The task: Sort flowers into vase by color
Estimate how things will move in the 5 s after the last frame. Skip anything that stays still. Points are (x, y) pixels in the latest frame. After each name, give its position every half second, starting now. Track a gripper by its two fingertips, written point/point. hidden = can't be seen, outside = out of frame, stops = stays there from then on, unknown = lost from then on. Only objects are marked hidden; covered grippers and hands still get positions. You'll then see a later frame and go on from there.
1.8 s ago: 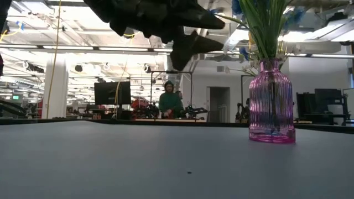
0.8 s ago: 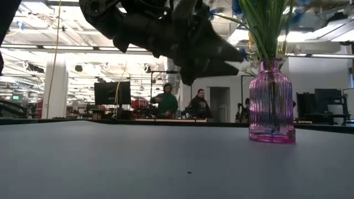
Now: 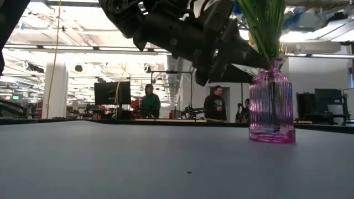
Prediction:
pink ribbed glass vase: (272, 104) (272, 104) (272, 104) (280, 104) (288, 103) stops
blue flowers with green stems: (267, 32) (266, 32) (265, 32) (275, 30) (285, 29) (287, 29) (286, 30) stops
robot's left gripper: (252, 82)/(265, 67) (254, 87)/(268, 74) (254, 89)/(268, 76) (253, 90)/(267, 76) (253, 89)/(267, 75) (254, 86)/(268, 73) (255, 86)/(268, 72) (255, 86)/(269, 72) (255, 86)/(269, 72) (256, 86)/(269, 71) (257, 85)/(271, 69)

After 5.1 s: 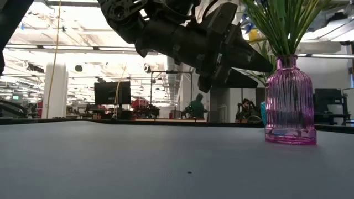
pink ribbed glass vase: (290, 103) (290, 103) (290, 103) (290, 103) (290, 103) (290, 103) (290, 103) (291, 102) (287, 103) (297, 104) (307, 104)
blue flowers with green stems: (284, 30) (284, 30) (284, 30) (284, 30) (284, 30) (285, 29) (290, 28) (299, 27) (291, 28) (296, 29) (302, 30)
robot's right gripper: outside outside outside outside outside outside outside outside (273, 14)/(273, 14) (272, 29)/(272, 29) (276, 22)/(278, 24)

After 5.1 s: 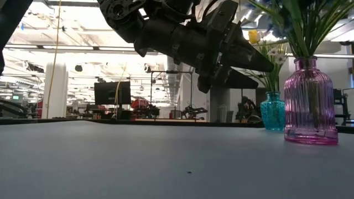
pink ribbed glass vase: (309, 104) (313, 104) (317, 104) (321, 103) stops
blue flowers with green stems: (303, 30) (305, 30) (308, 30) stops
robot's left gripper: (257, 86)/(271, 69) (257, 86)/(271, 70) (257, 86)/(271, 70) (257, 87)/(270, 71) (198, 74)/(200, 64) (164, 8)/outside outside (93, 18)/(93, 5) (83, 35)/(81, 21) (93, 56)/(91, 40) (96, 68)/(95, 52)
robot's right gripper: (279, 23)/(282, 25) (291, 10)/(294, 18) outside/(311, 2) outside outside outside outside (261, 10)/(260, 20) (270, 45)/(270, 45) (266, 65)/(266, 65) (270, 64)/(270, 64)

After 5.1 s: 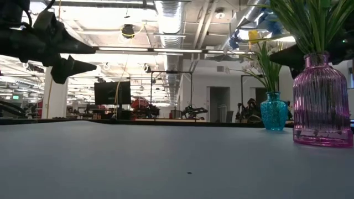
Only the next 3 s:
robot's left gripper: (96, 69)/(96, 54) (97, 67)/(95, 55) (97, 67)/(95, 55) (95, 65)/(91, 52) (93, 64)/(87, 49) stops

